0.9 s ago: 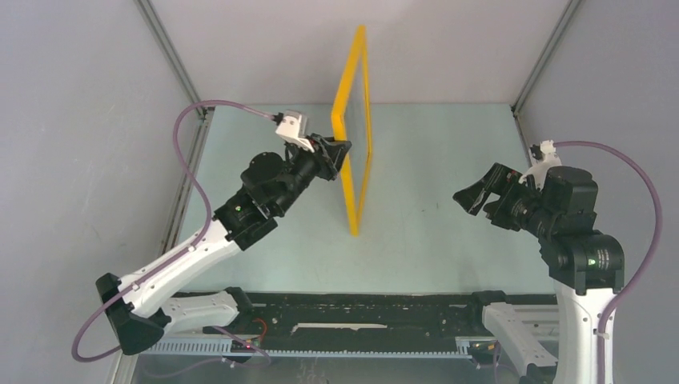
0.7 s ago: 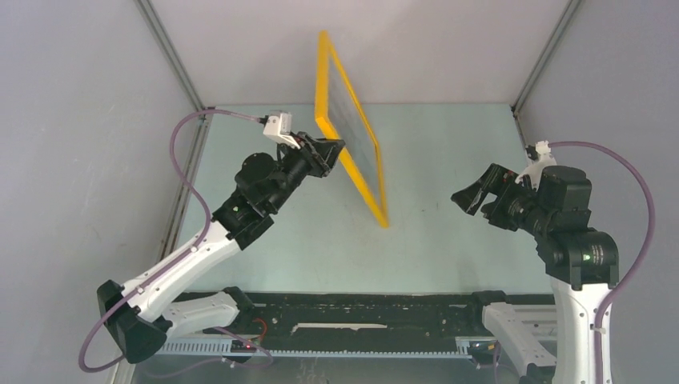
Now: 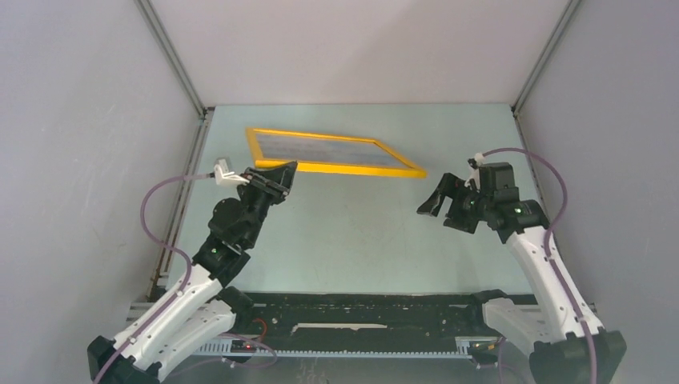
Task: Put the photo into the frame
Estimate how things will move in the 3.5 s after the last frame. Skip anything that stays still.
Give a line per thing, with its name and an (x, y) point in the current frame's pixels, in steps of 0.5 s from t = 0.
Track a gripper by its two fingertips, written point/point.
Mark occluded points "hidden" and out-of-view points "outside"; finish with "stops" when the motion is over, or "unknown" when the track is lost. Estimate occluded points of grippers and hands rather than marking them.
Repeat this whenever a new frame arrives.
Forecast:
yellow picture frame with photo: (329, 151) (318, 155) (308, 175) (308, 175) (300, 175) (281, 172) stops
robot's left gripper: (289, 164)/(292, 161) (268, 178)/(270, 175) (250, 194)/(250, 194) (246, 195)/(257, 180) (258, 189)/(274, 179) (266, 193)/(282, 185) (289, 179)/(309, 180) (231, 151)/(251, 158)
robot's right gripper: (420, 211)/(443, 222) (403, 200)/(417, 218) (388, 168)/(392, 189) (373, 171)/(384, 187) (354, 176)/(367, 183) (325, 177)/(343, 186) (385, 170)/(411, 169) (509, 213)/(537, 203)

